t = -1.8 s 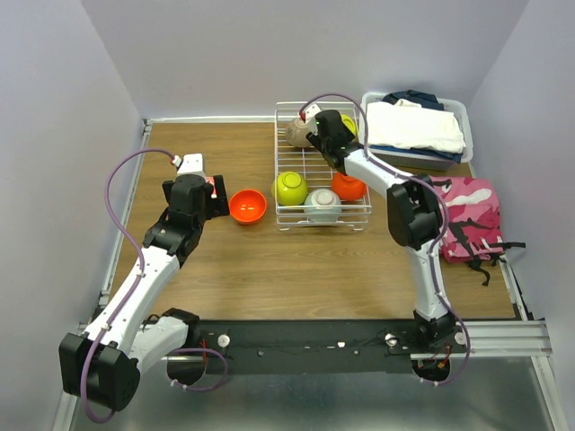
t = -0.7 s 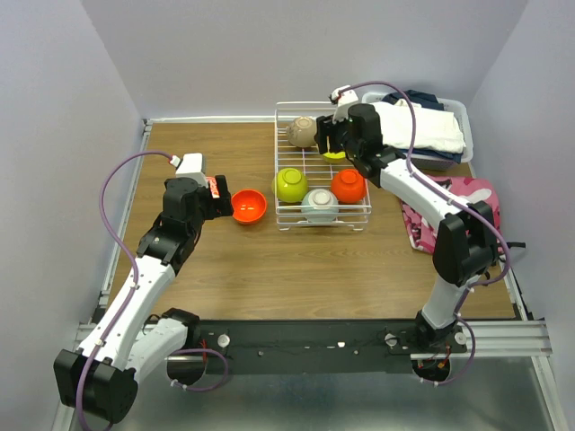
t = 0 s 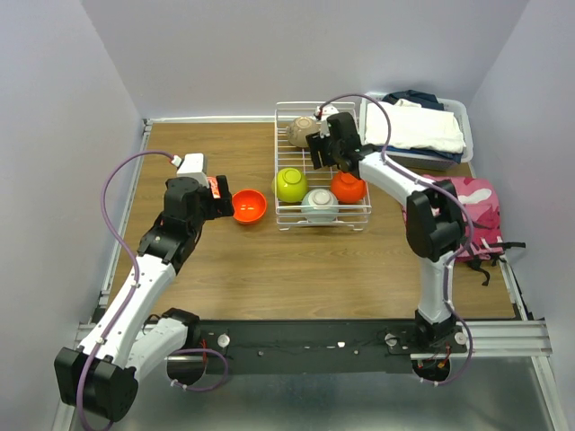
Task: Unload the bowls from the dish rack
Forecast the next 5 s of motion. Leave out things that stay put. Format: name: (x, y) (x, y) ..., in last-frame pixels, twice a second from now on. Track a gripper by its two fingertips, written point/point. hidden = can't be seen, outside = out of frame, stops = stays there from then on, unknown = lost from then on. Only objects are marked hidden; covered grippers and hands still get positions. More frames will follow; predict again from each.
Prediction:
robot's left gripper: (198, 196)/(229, 194) (198, 196)/(230, 195) (199, 196)/(230, 195) (184, 201)/(215, 194) (169, 205)/(200, 195) (168, 206)/(199, 196) (171, 206)/(202, 196) (175, 205)/(206, 197) (179, 205)/(209, 196) (181, 205)/(211, 197) (185, 205)/(215, 198)
robot's right gripper: (313, 159)/(333, 151) (321, 153)/(323, 152) (319, 143)/(319, 143) (266, 177)/(266, 177) (240, 250)/(240, 250) (248, 262)/(248, 262) (243, 270)/(251, 245) (242, 232)/(257, 206) (291, 152)/(316, 145) (301, 132)/(321, 141) (306, 127)/(323, 142)

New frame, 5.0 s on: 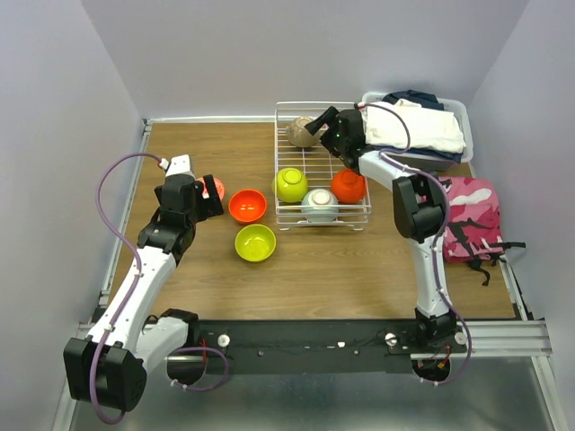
tan bowl with black interior: (303, 132) (301, 132) (296, 132) (293, 131) (292, 131) (297, 134) (307, 135) (320, 136) (320, 146) hidden hidden
robot's right gripper: (306, 127)/(322, 142) (303, 125)/(318, 142) (302, 123)/(313, 142) (298, 122)/(308, 142) (300, 127)/(307, 142) (303, 129)/(312, 143) (312, 129)/(326, 138) (321, 127)/(340, 127) (314, 145)/(333, 135) (308, 151)/(325, 136) (311, 152)/(325, 136)

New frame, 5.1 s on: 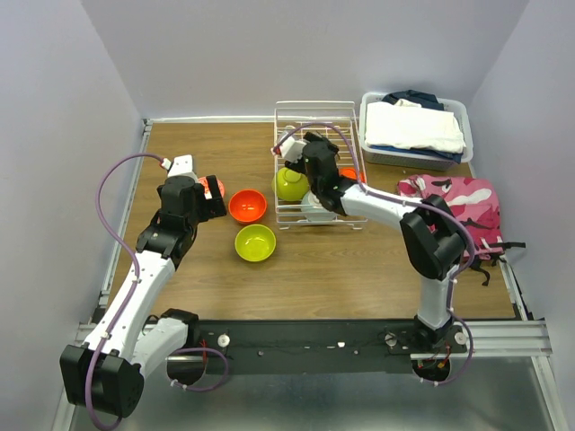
tan bowl with black interior: hidden hidden (313, 179) (310, 182) (308, 184) (306, 185) (304, 181) (289, 164) (223, 180) (199, 225) (206, 238)
robot's left gripper: (189, 203)/(220, 198) (193, 191)/(223, 184) (207, 168)/(236, 160) (236, 171)/(262, 164) (260, 168)/(286, 162) (277, 182)/(297, 177) (290, 184)/(290, 184) (280, 171)/(280, 171) (201, 176)/(201, 176) (183, 235)/(183, 235) (190, 249)/(194, 245)
robot's right gripper: (310, 155)/(323, 138) (300, 175)/(307, 157) (300, 191)/(306, 176) (298, 195)/(302, 183) (294, 199)/(298, 187) (293, 200)/(297, 189) (288, 205)/(290, 197) (290, 210)/(295, 194) (283, 211)/(301, 190) (286, 225)/(312, 205) (301, 210)/(332, 196)

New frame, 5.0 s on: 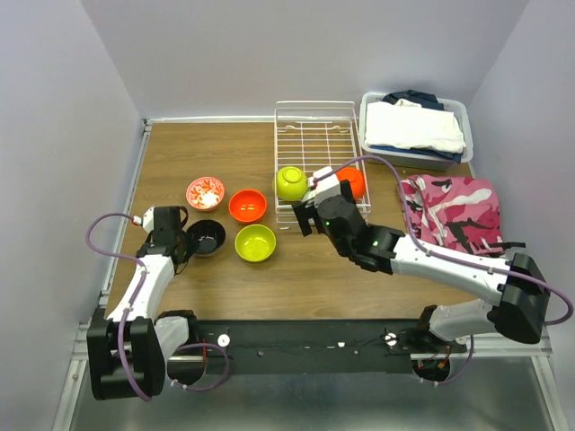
lime green bowl: (290, 183) (290, 183) (290, 183) (291, 181) (307, 168) (311, 168) hidden hidden (307, 158) hidden hidden
robot's left gripper: (190, 249)/(194, 244) (174, 241)/(196, 220) (168, 212)/(197, 200) (173, 212)/(204, 202) stops
robot's right gripper: (301, 210)/(332, 196) (312, 188)/(342, 178) (296, 177)/(323, 168) (290, 178)/(315, 170) (309, 168)/(334, 159) (297, 171)/(318, 151) (301, 181)/(317, 158) (302, 178)/(317, 155) (307, 177)/(315, 162) (308, 170)/(319, 154) (291, 165)/(305, 146)

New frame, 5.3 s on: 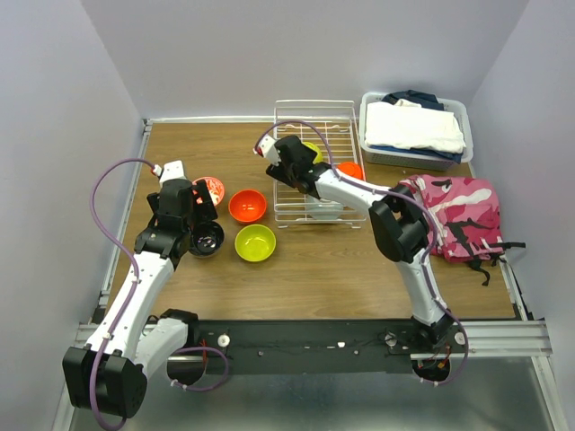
lime green bowl: (306, 157) (310, 155) (315, 153) (317, 149) (318, 147) (319, 147) (320, 147) (331, 146) (336, 147) stops
robot's right gripper: (290, 173)/(303, 153) (296, 170)/(309, 151) (303, 169)/(316, 150) (305, 167)/(314, 153) (309, 166)/(314, 157) (296, 149)/(313, 132) (295, 146)/(316, 132) (308, 150)/(330, 139) (319, 152)/(341, 141) stops

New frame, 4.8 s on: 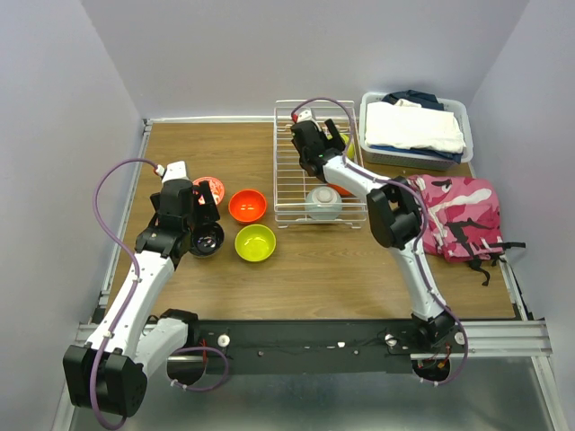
lime green bowl: (339, 147) (338, 146) (338, 146) (338, 145) (335, 134) (336, 133) (336, 133) hidden (337, 134) stops
robot's right gripper: (320, 152)/(342, 141) (320, 155)/(341, 142) (321, 155)/(342, 141) (321, 156)/(340, 141) (330, 158)/(347, 143) (328, 162)/(346, 146) (318, 165)/(339, 152) (321, 166)/(347, 158) (324, 181)/(350, 174) (327, 184)/(353, 179) (325, 193)/(350, 186)

